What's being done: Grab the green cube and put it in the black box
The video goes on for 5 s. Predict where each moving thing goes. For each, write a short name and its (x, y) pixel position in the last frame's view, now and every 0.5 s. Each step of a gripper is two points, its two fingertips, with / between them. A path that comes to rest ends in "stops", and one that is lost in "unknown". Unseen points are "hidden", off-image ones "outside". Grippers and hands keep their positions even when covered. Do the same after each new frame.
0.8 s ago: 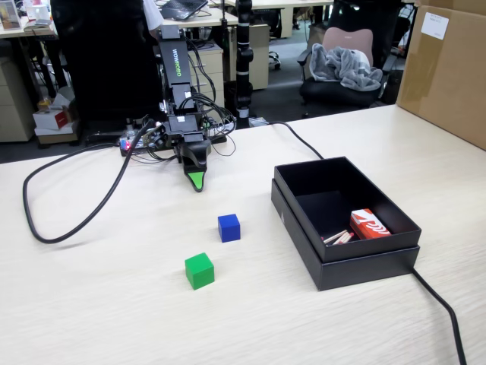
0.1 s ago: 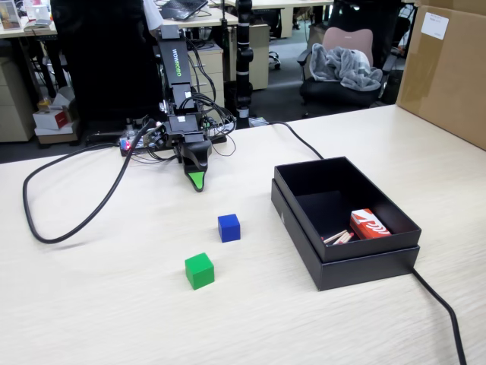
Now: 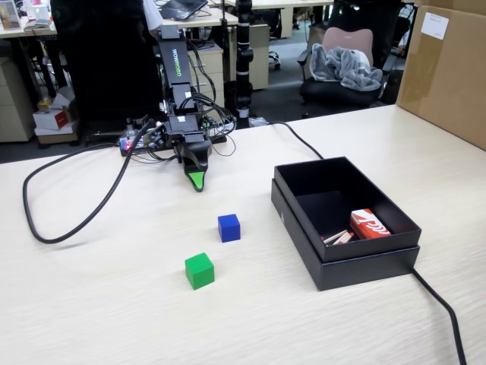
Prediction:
green cube: (200, 271) (200, 271) (200, 271) (200, 271) (200, 271) (198, 270) (198, 261) (225, 228) (289, 178) (316, 168) (313, 188)
black robot gripper: (199, 191)/(204, 170) (195, 178)/(202, 173) (194, 205)/(204, 205) (194, 233)/(205, 238) (193, 260)/(207, 271) (192, 268)/(203, 279) (193, 265)/(202, 276) (221, 234)/(232, 241) (284, 185)/(301, 185) (310, 175)/(329, 173) (306, 193)/(328, 188)

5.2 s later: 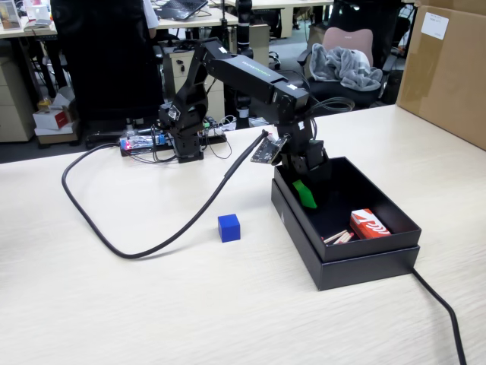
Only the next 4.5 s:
green cube: (310, 195) (313, 200) (317, 204) stops
black robot gripper: (304, 200)/(326, 194) (268, 179)/(284, 168) (232, 158)/(242, 142) (202, 155)/(208, 141) (204, 182)/(208, 162) (205, 190)/(210, 169) stops

